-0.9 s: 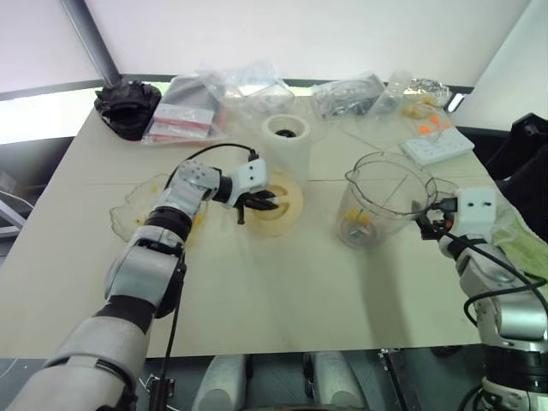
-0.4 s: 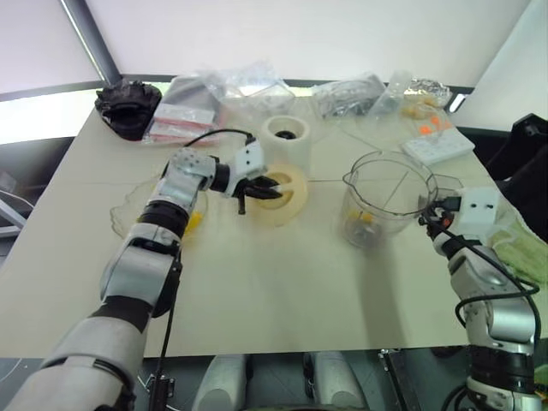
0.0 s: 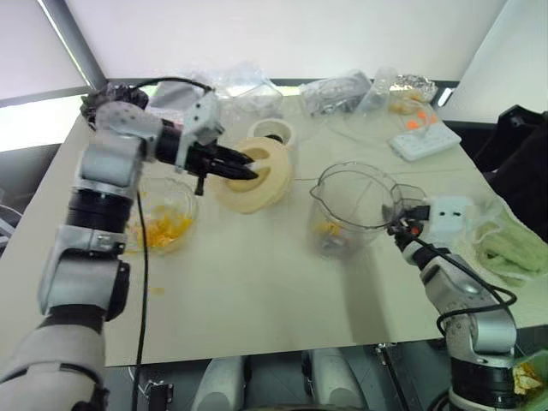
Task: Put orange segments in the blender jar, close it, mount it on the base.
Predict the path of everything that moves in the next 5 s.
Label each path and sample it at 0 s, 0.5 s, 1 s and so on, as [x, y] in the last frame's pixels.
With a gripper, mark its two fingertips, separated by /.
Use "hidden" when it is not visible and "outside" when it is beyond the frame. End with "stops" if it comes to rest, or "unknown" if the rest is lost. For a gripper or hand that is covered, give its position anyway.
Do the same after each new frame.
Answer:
beige blender lid: [251, 175] [276, 142] [299, 193] [285, 193] [276, 195] [284, 197] [290, 196] [289, 191] [291, 183] [293, 178] [358, 84]
clear blender jar: [353, 208] [303, 217] [295, 218] [287, 217] [283, 215] [288, 217] [294, 219] [295, 216] [299, 209] [299, 206] [355, 128]
left gripper: [259, 176]/[254, 161] [282, 145]/[278, 126] [307, 193]/[307, 177] [293, 194]/[293, 179] [285, 196]/[283, 182] [291, 197]/[288, 184] [297, 195]/[292, 184] [304, 182]/[290, 169] [318, 157]/[290, 140] [249, 121]/[223, 118] [245, 204]/[223, 196]
right gripper: [383, 206]/[394, 202] [333, 206]/[344, 201] [324, 204]/[336, 199] [321, 197]/[332, 192] [315, 192]/[327, 187] [320, 194]/[332, 188] [326, 196]/[338, 191] [328, 192]/[341, 188] [336, 183]/[349, 180] [336, 182]/[349, 178] [404, 110]/[421, 106]

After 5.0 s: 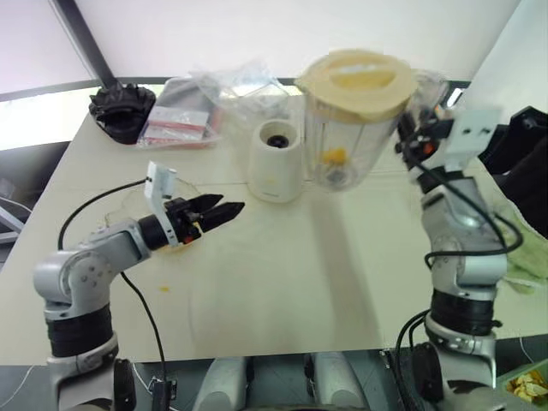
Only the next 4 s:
beige blender lid: [358, 84] [330, 6] [271, 16] [266, 26] [265, 38] [265, 44] [263, 49] [265, 49] [271, 50]
clear blender jar: [355, 128] [324, 57] [274, 72] [269, 80] [269, 87] [268, 91] [268, 94] [270, 94] [274, 94]
left gripper: [245, 204]/[223, 196] [253, 203]/[225, 192] [245, 202]/[214, 191] [239, 201]/[207, 191] [235, 203]/[202, 194] [236, 203]/[202, 194] [238, 203]/[204, 193] [240, 202]/[207, 191] [241, 201]/[208, 189]
right gripper: [404, 110]/[421, 106] [377, 26]/[393, 22] [317, 46]/[331, 42] [311, 57]/[324, 53] [309, 65]/[321, 62] [308, 71]/[321, 68] [307, 90]/[324, 85] [308, 118]/[331, 108] [323, 163]/[348, 146]

